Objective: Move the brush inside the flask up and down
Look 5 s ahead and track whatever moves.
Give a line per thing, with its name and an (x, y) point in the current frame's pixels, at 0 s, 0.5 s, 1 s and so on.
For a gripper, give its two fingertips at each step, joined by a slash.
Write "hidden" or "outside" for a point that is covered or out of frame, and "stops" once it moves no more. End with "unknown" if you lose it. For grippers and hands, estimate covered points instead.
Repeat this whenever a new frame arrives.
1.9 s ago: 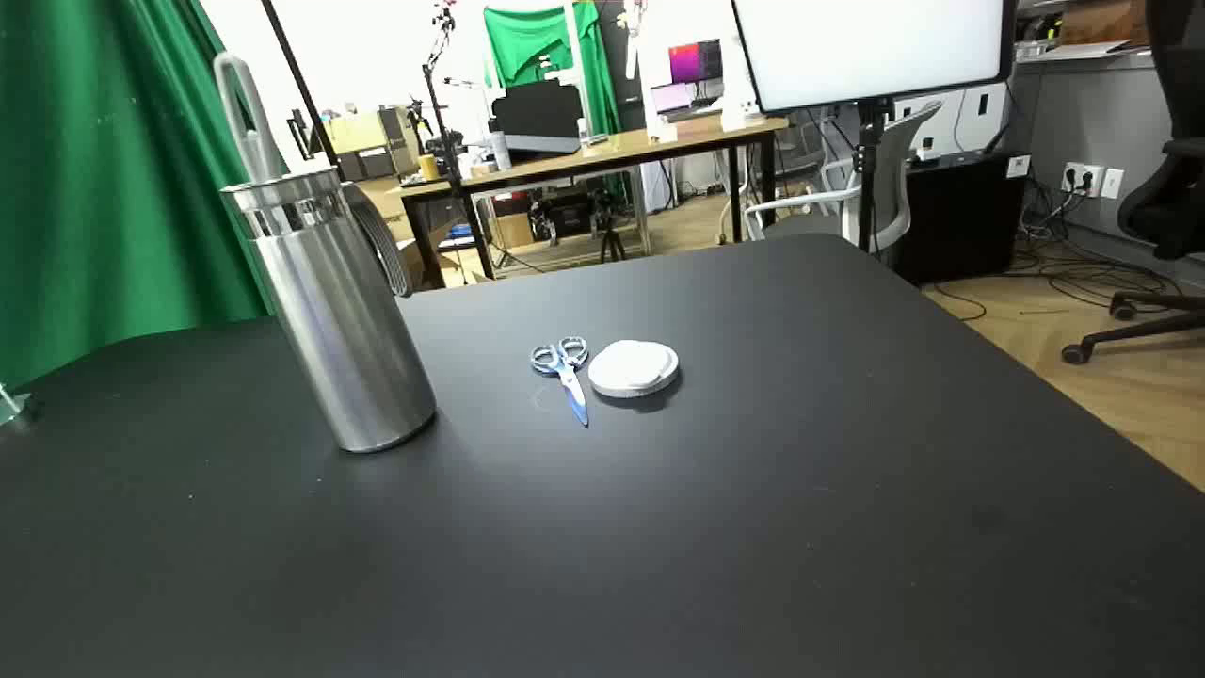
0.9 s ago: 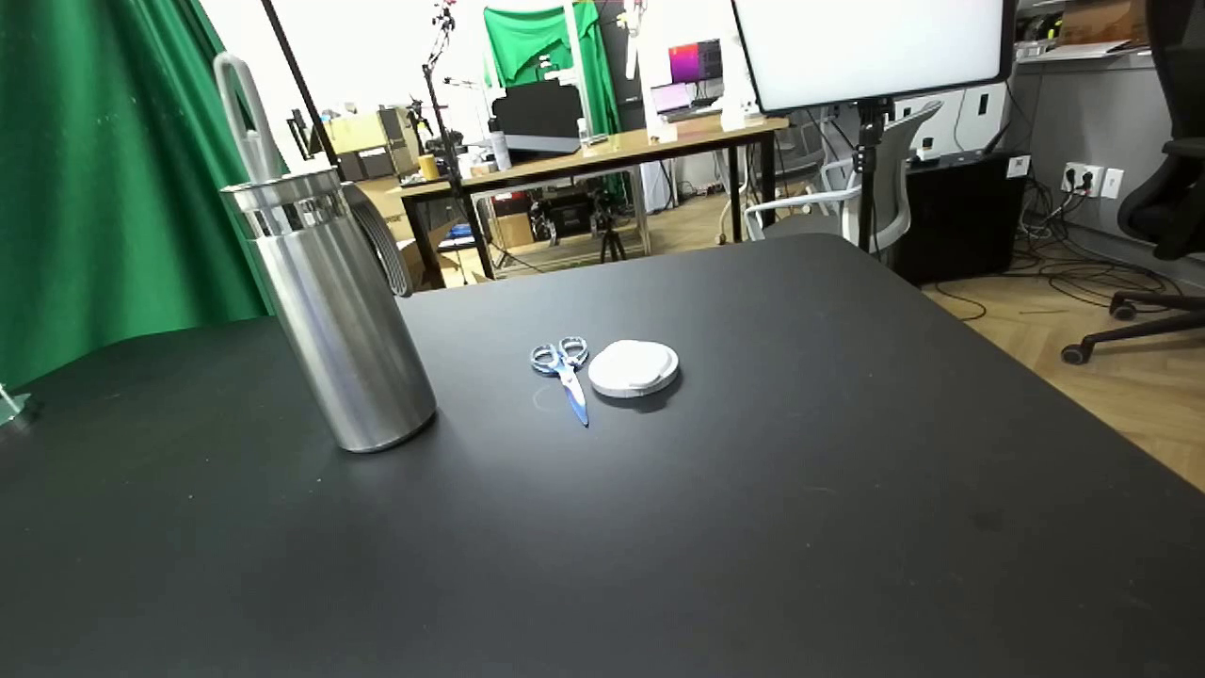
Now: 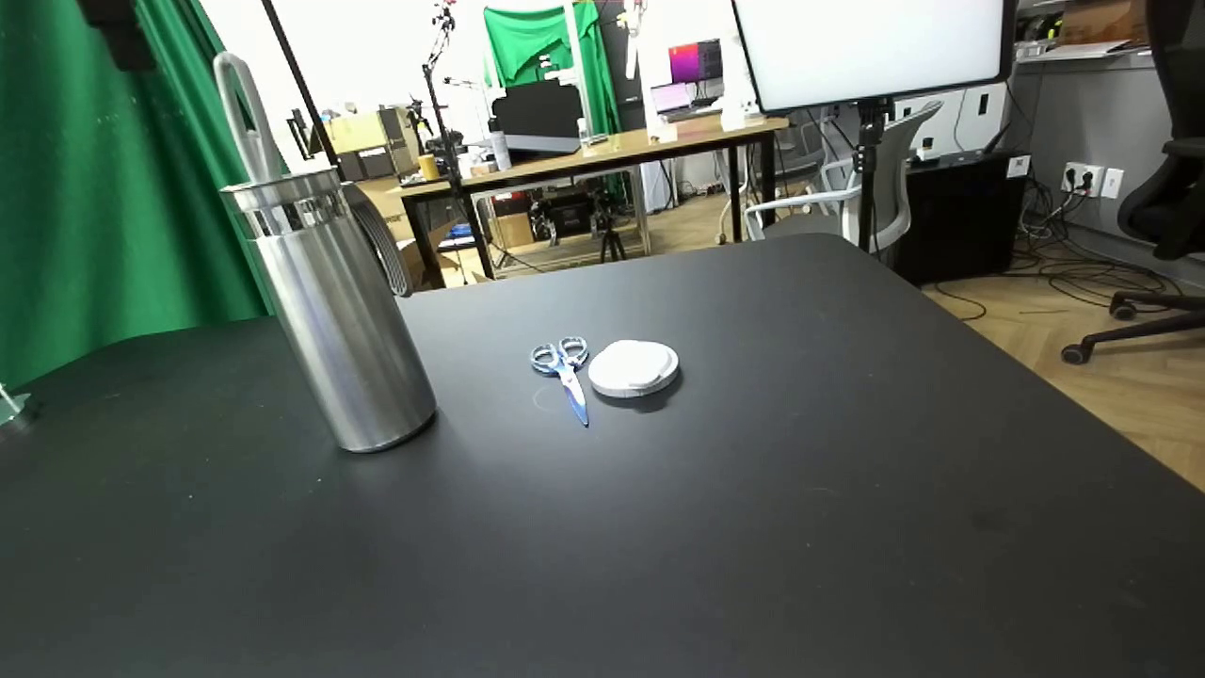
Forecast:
grey and white bottle brush: (299, 234) (299, 234) (299, 234) (300, 234) (301, 234) (301, 234) (301, 235) (299, 236) (286, 216) (260, 128) (248, 110)
black robot gripper: (113, 24)/(137, 70) (203, 41)/(250, 65) (222, 62)/(307, 73) (218, 75)/(306, 87) (214, 88)/(304, 100) (213, 102)/(303, 115) (246, 136)/(294, 140) (263, 151)/(285, 150) (244, 122)/(265, 124) (195, 22)/(218, 25) (180, 14)/(202, 14)

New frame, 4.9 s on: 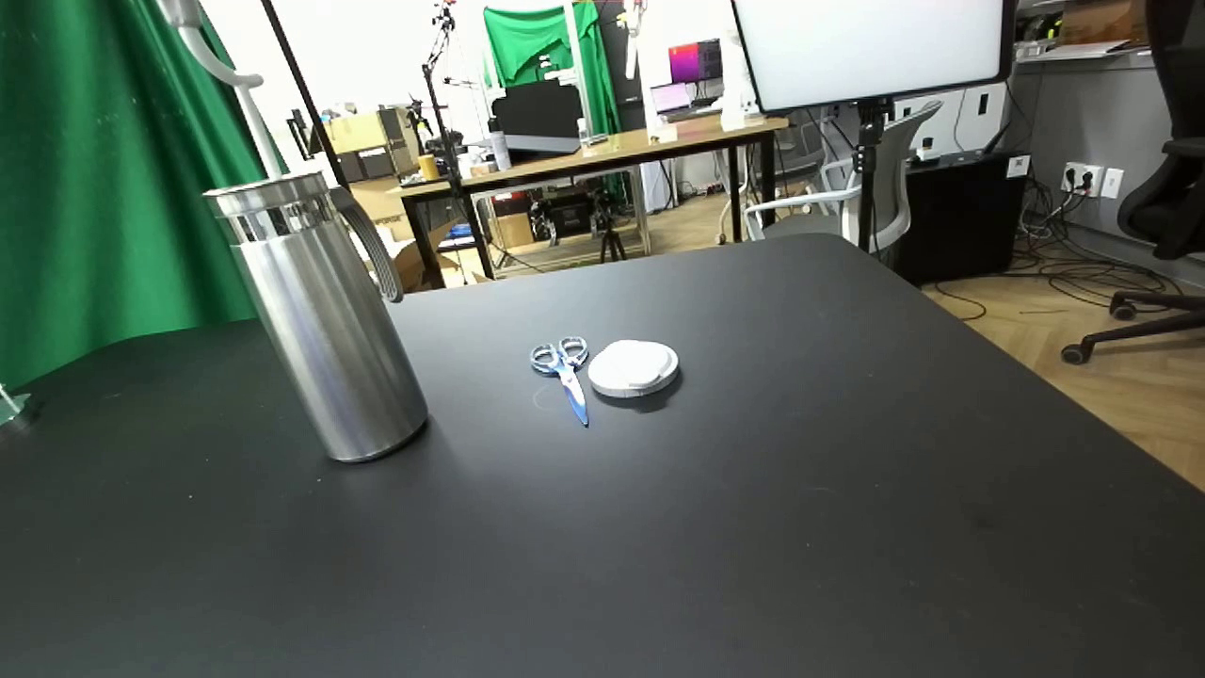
grey and white bottle brush: (243, 96) (279, 198) (290, 232) (250, 148) (232, 135) (245, 202) (240, 196) (198, 105) (202, 145) (207, 169) (195, 136)
stainless steel flask: (322, 316) (322, 317) (322, 322) (322, 322) (322, 322) (312, 327) (304, 333) (303, 333) (298, 337) stops
black robot gripper: (171, 0)/(194, 0) (231, 99)/(251, 102) (247, 136)/(265, 137) (189, 43)/(208, 44) (164, 24)/(184, 27) (188, 94)/(210, 99) (183, 87)/(205, 92) (125, 18)/(147, 20) (131, 46)/(154, 51) (139, 58)/(161, 64) (122, 31)/(144, 35)

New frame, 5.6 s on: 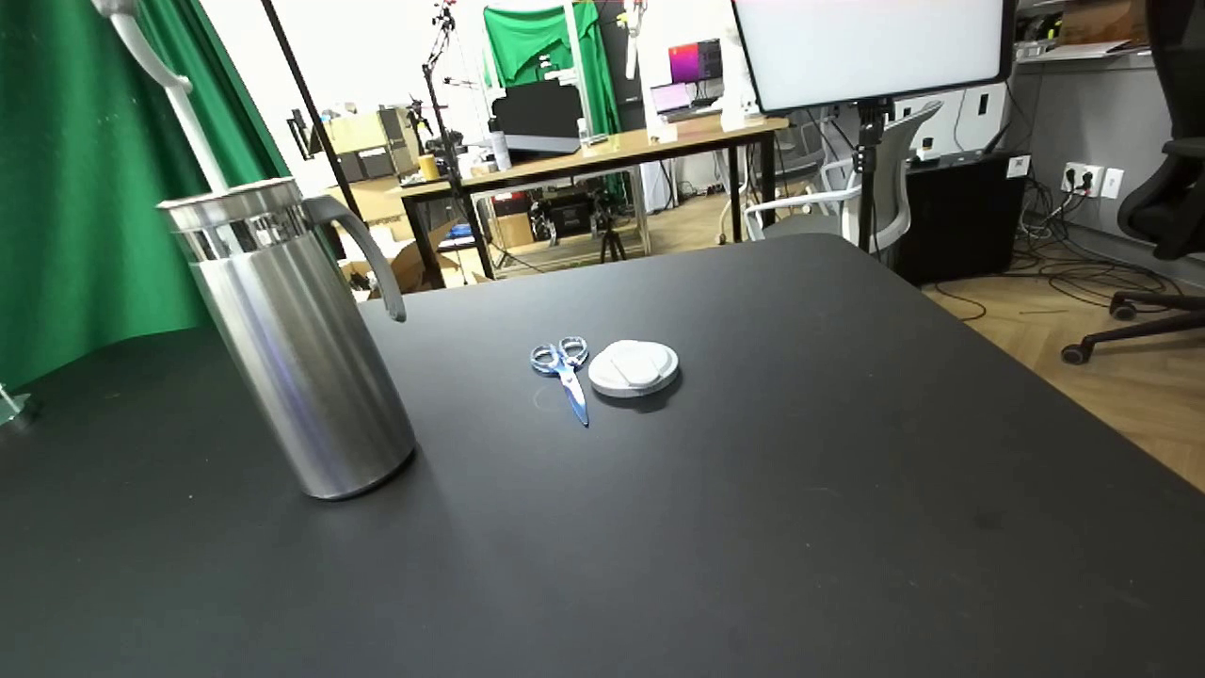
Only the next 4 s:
grey and white bottle brush: (181, 96) (206, 141) (210, 137) (183, 89) (231, 205) (234, 168) (196, 83) (216, 156) (235, 233)
stainless steel flask: (294, 337) (289, 340) (289, 342) (296, 335) (296, 335) (296, 335) (310, 324) stops
black robot gripper: (102, 0)/(124, 0) (139, 34)/(162, 37) (147, 30)/(169, 36) (111, 24)/(133, 25) (179, 98)/(200, 101) (176, 53)/(199, 57) (122, 6)/(145, 7) (142, 54)/(165, 57) (156, 87)/(190, 101)

